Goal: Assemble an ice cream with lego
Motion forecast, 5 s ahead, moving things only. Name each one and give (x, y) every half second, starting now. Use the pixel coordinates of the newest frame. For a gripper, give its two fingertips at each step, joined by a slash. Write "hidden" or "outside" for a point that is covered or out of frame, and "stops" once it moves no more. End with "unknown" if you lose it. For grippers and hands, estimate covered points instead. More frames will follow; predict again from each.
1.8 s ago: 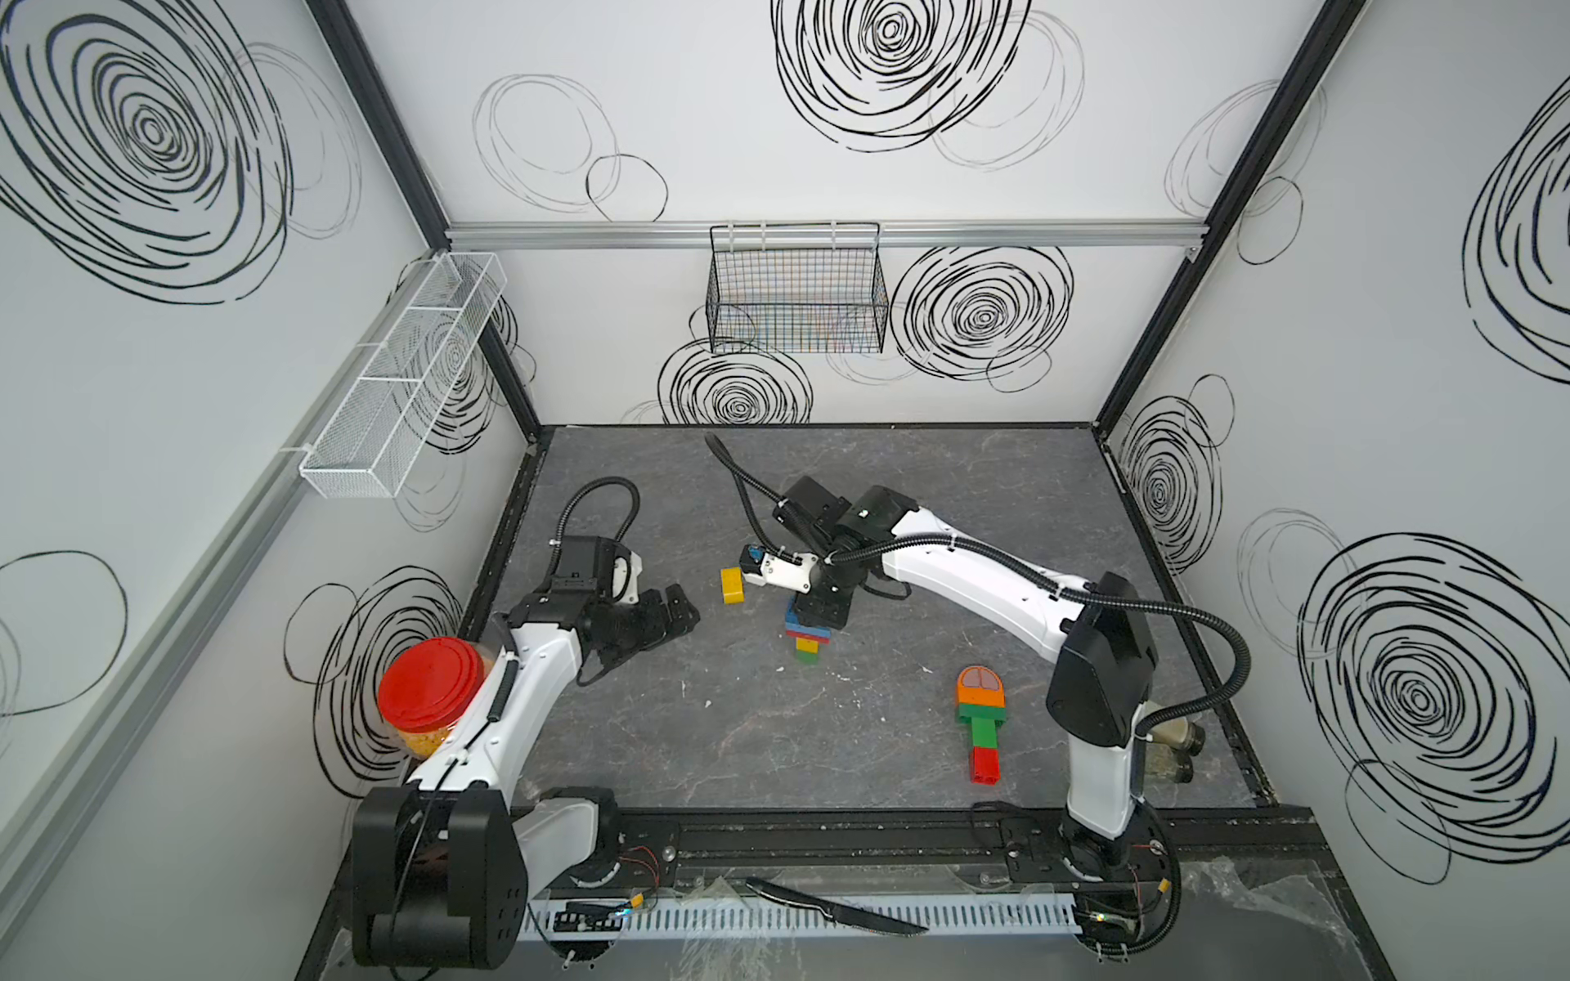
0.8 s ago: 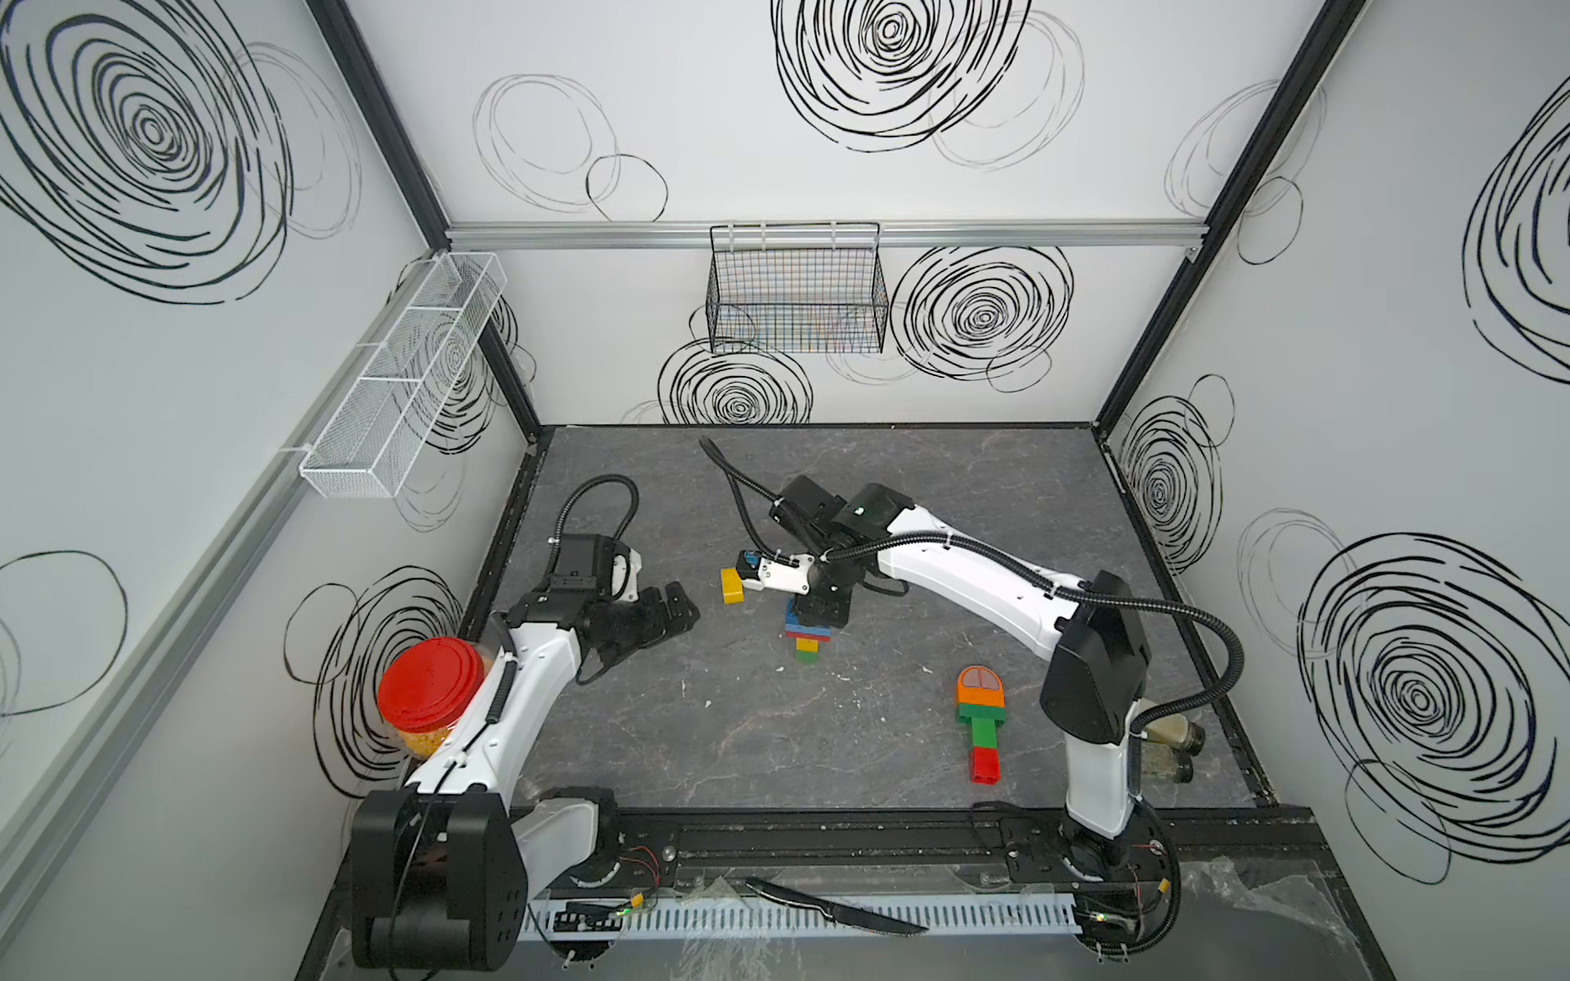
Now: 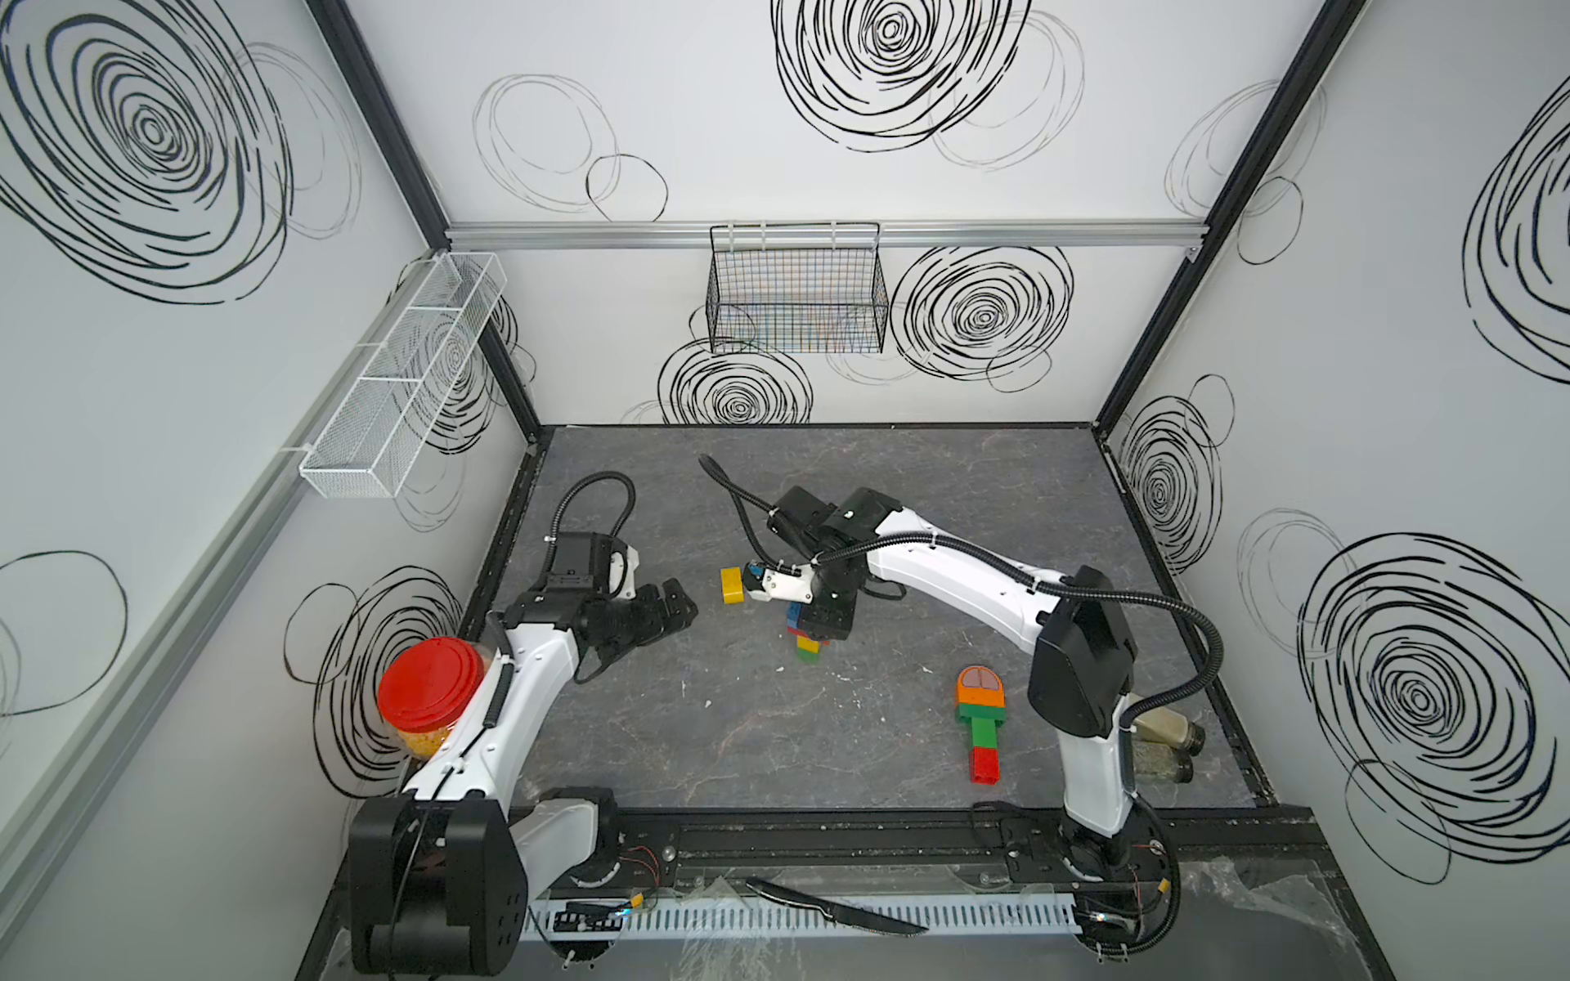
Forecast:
right gripper: (817, 638)/(822, 616) (821, 639)/(825, 615) (824, 638)/(829, 613) (828, 634)/(830, 610) (818, 605)/(799, 583) (762, 569)/(735, 533) (735, 576)/(708, 541) (726, 597)/(699, 564) (725, 604)/(699, 573) (726, 608)/(702, 579) (739, 596)/(717, 569)

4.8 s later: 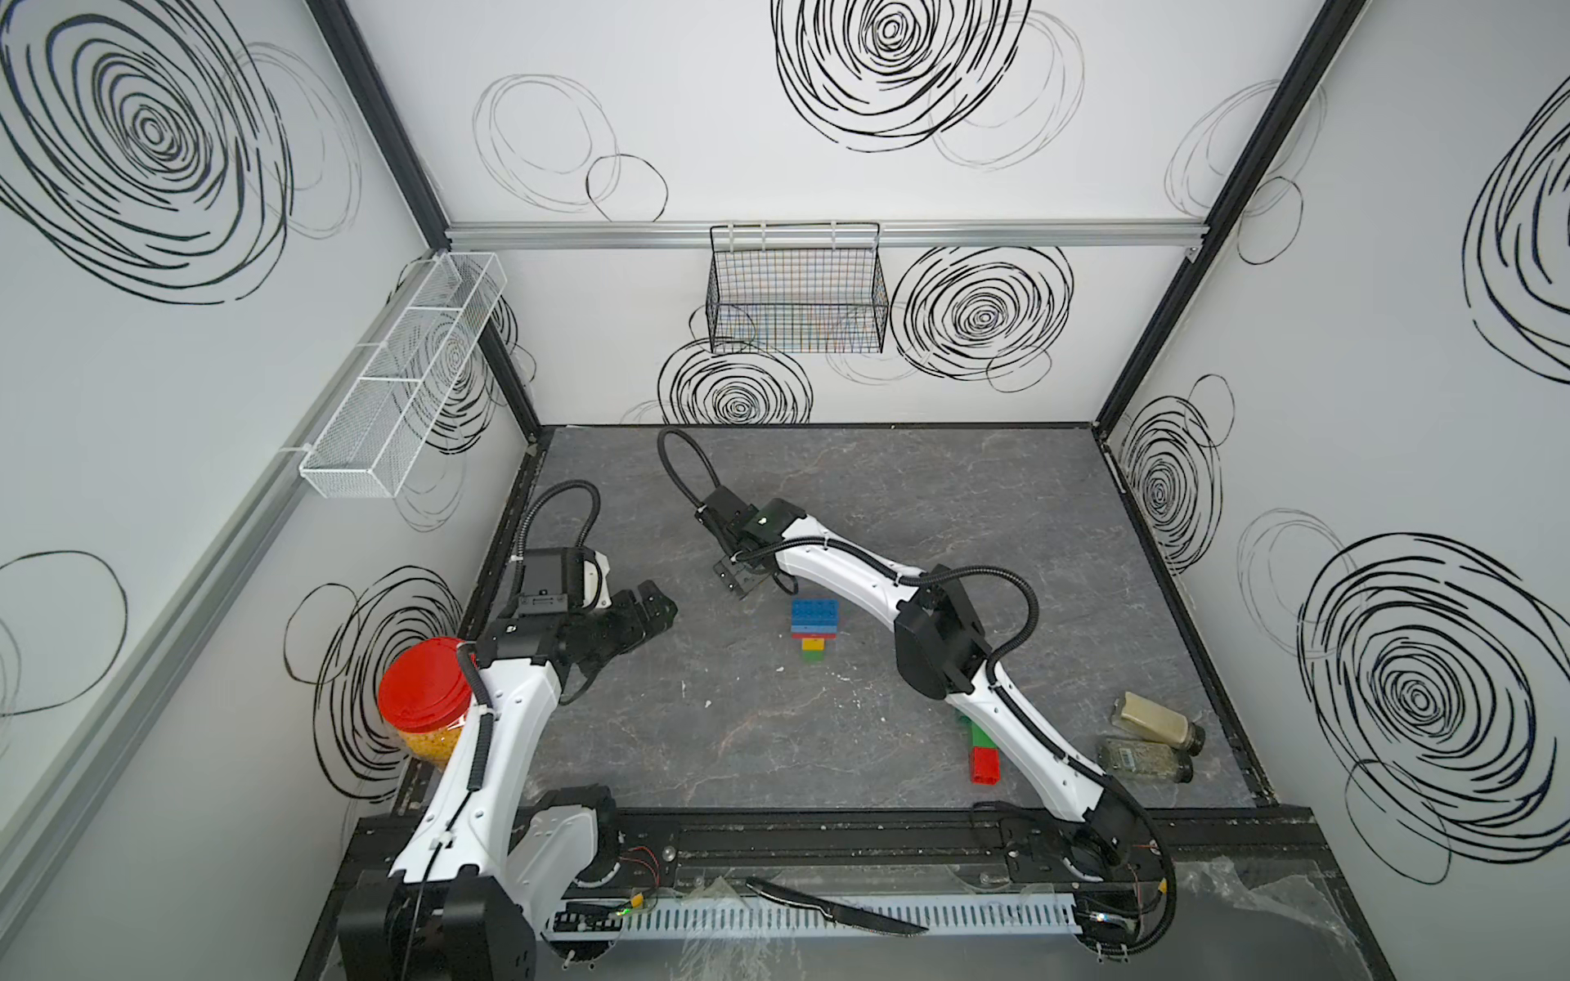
right gripper: (738, 596)/(716, 569) (741, 596)/(718, 569) (747, 592)/(726, 565) (755, 589)/(735, 561) (762, 588)/(743, 559) (761, 585)/(740, 556) (761, 584)/(738, 554) (761, 582)/(738, 554) (776, 568)/(753, 539) (815, 559)/(788, 530) (823, 590)/(813, 565)

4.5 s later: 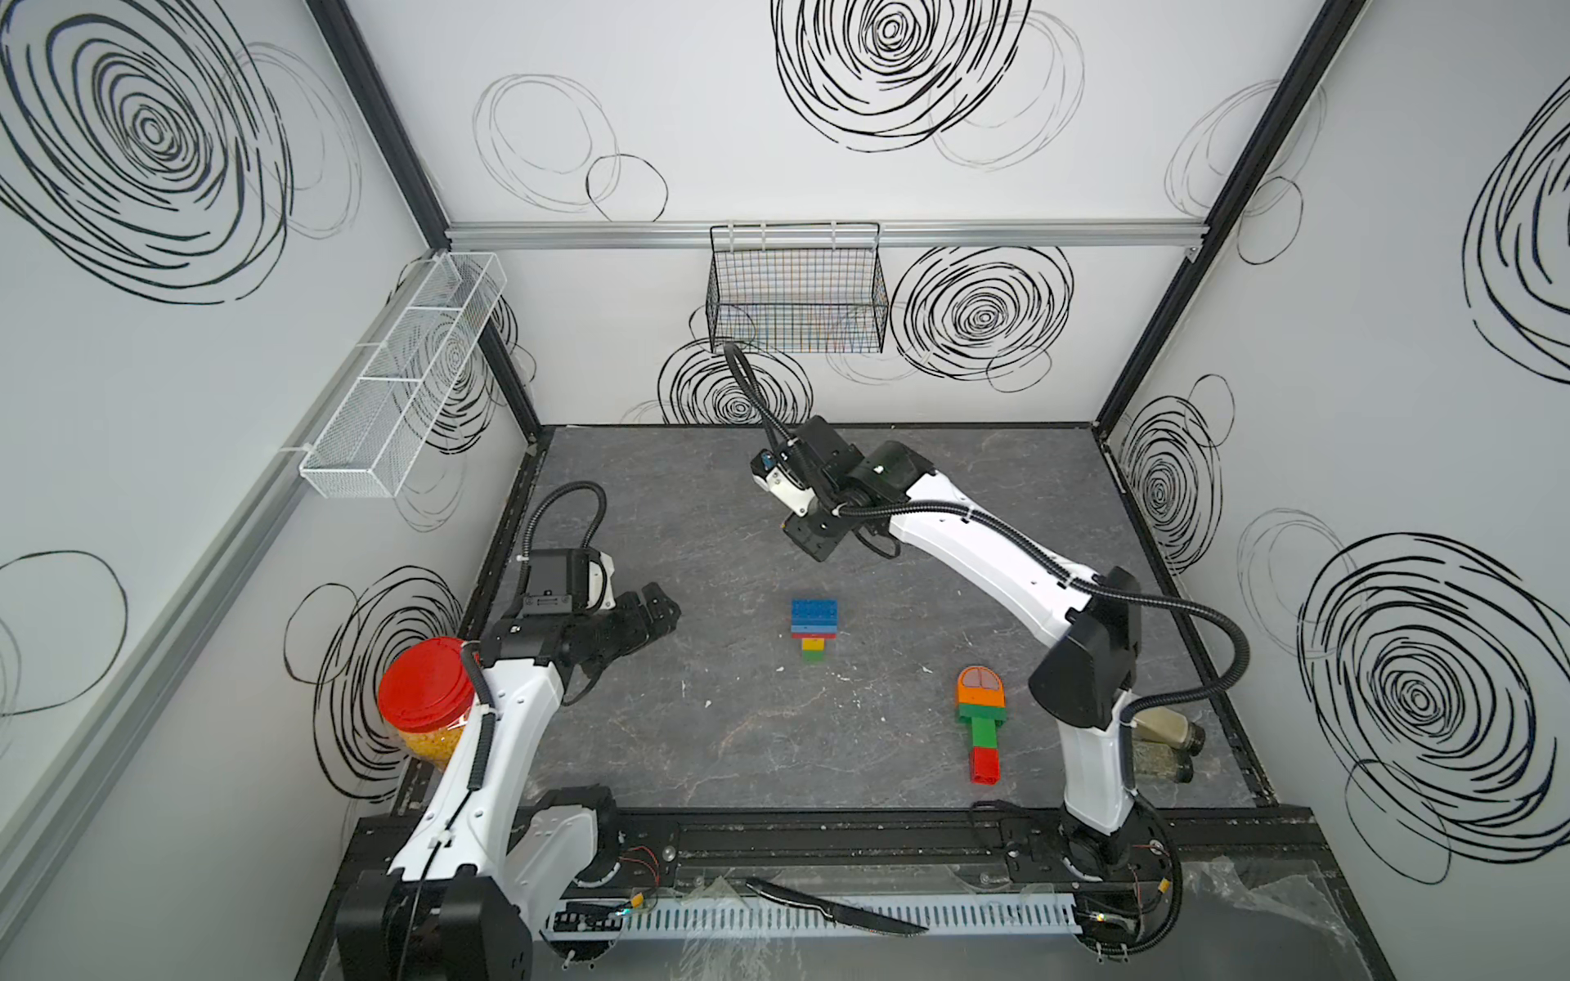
left gripper: (682, 611)/(658, 584) (703, 611)/(683, 584) stops
right gripper: (815, 559)/(788, 530) (823, 590)/(813, 565) (829, 616)/(832, 594) stops

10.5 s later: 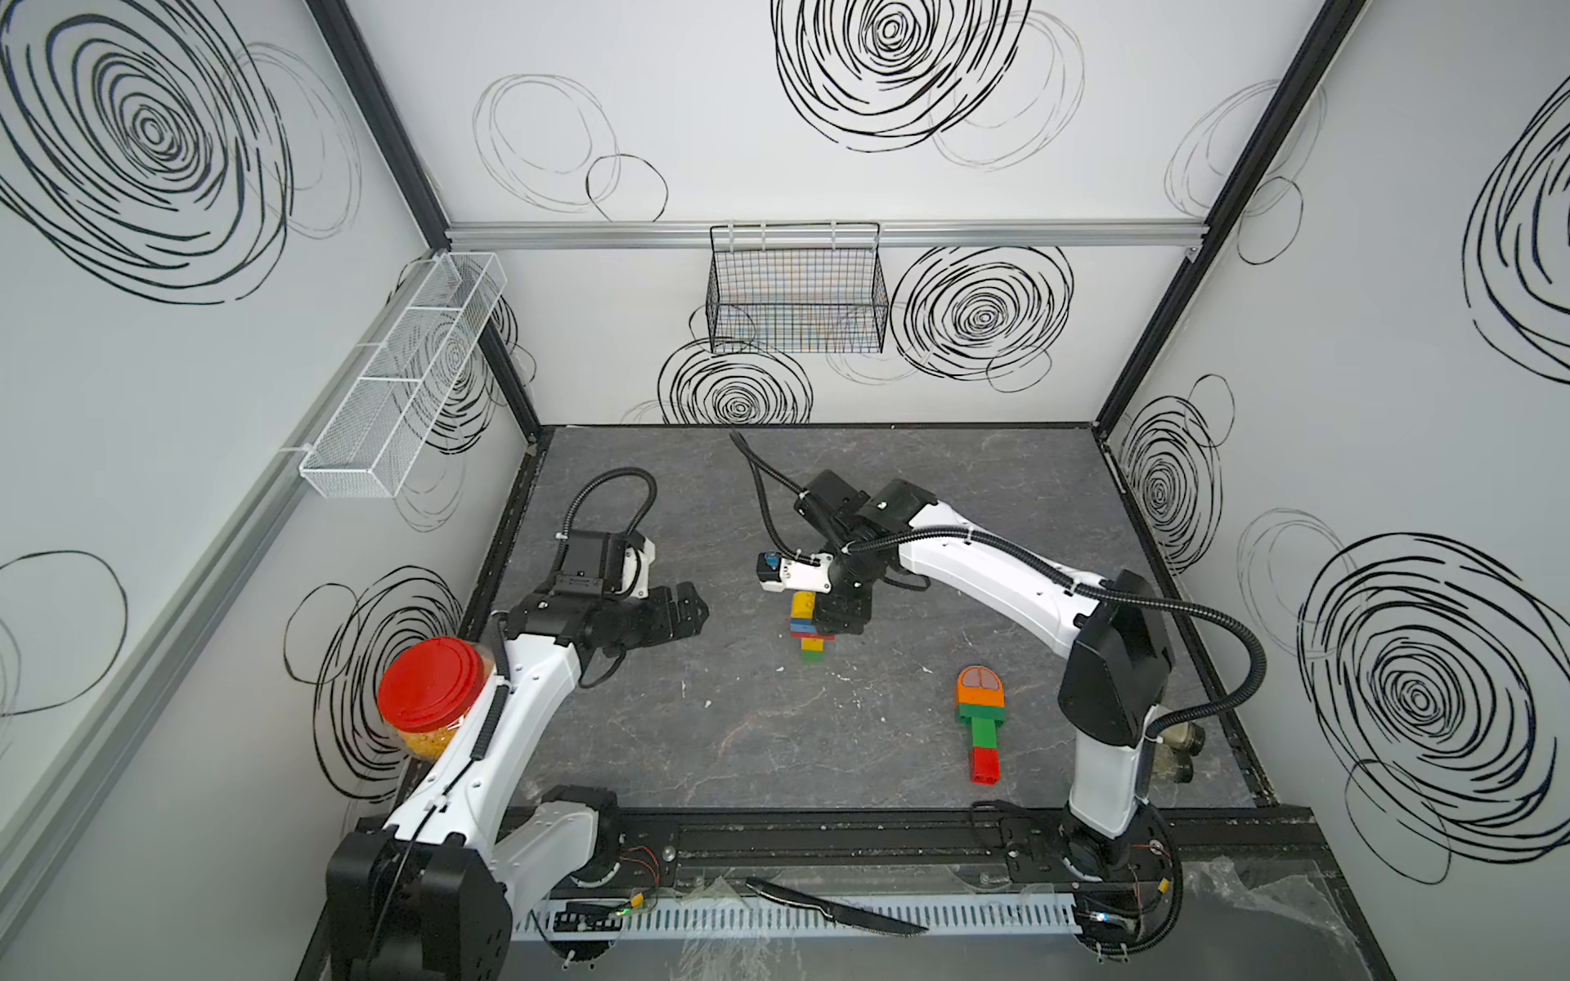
right gripper: (824, 633)/(829, 606) (832, 630)/(835, 603) (840, 622)/(836, 595) (856, 644)/(836, 608) (860, 671)/(841, 635) (823, 678)/(850, 667) (810, 661)/(842, 653) (801, 641)/(837, 634) (804, 634)/(833, 626) (805, 629)/(832, 621) (807, 606)/(834, 599)

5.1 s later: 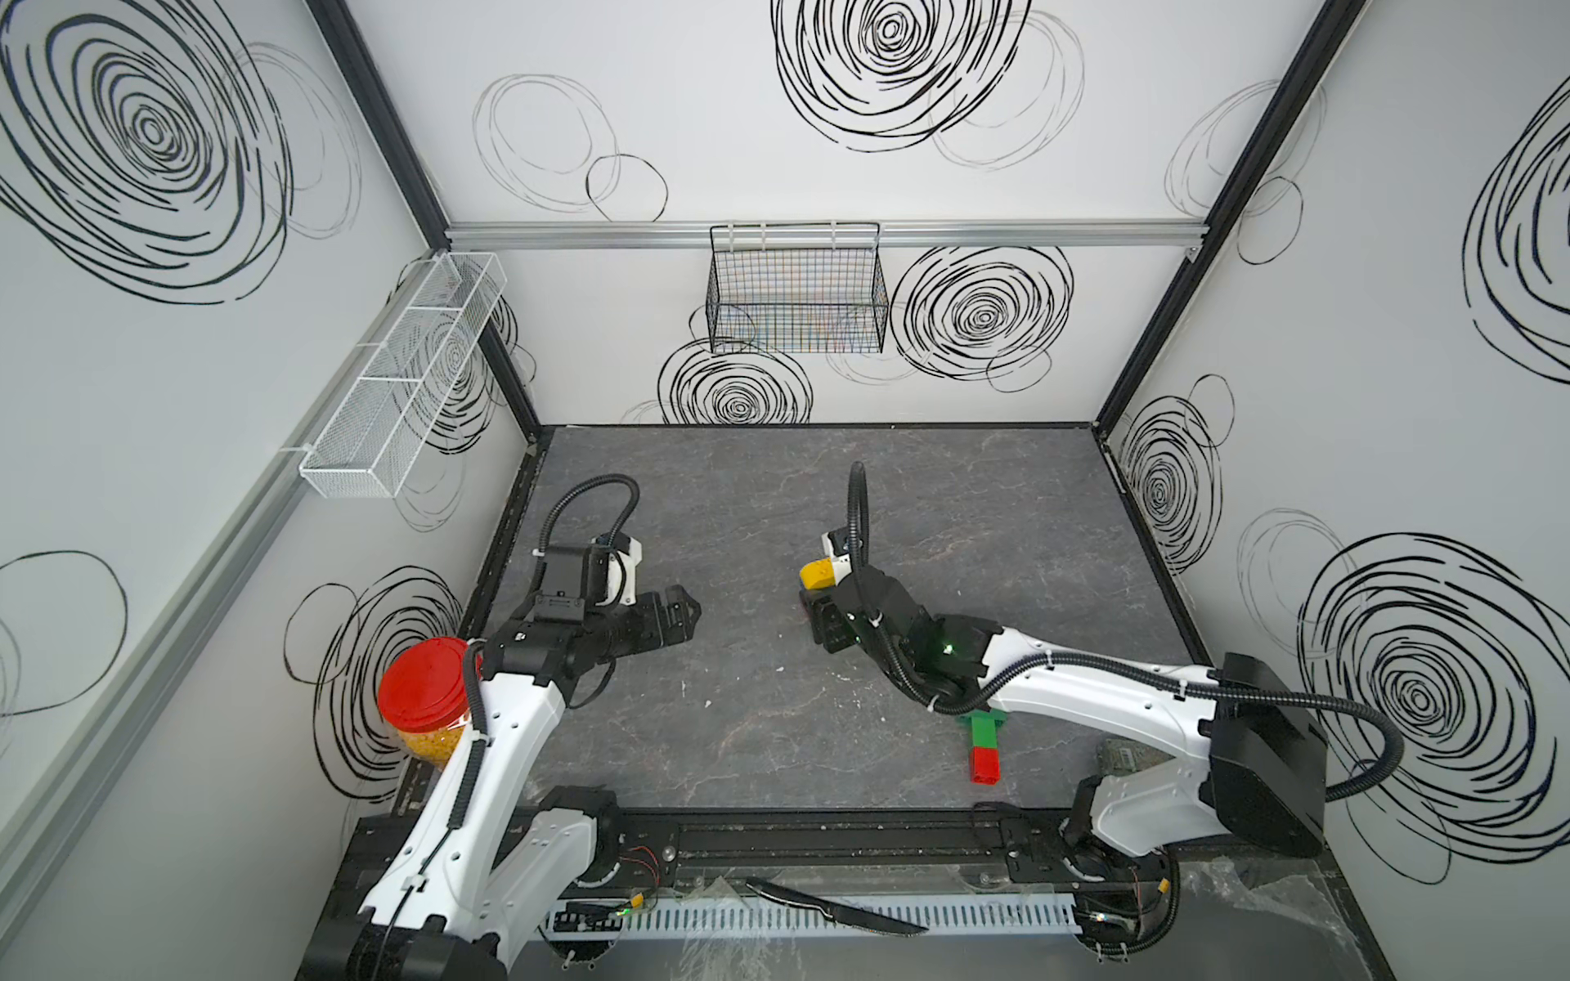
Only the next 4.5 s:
yellow lego brick: (822, 571) (841, 571) (855, 610) (861, 647) (862, 668) (865, 676) (866, 681) (867, 683) (885, 674) (900, 665)
blue, red, yellow and green lego stack: hidden (849, 628) (868, 663) (881, 696) (889, 716) (894, 724) (897, 726) (898, 727) (905, 723) (913, 719)
right gripper: (807, 601)/(834, 594) (827, 597)/(856, 589) (839, 626)/(871, 614) (844, 660)/(878, 642) (845, 681)/(880, 660) (848, 691)/(882, 668) (849, 694)/(883, 670) (843, 696)/(895, 665) (851, 685)/(920, 652) (866, 674)/(939, 640)

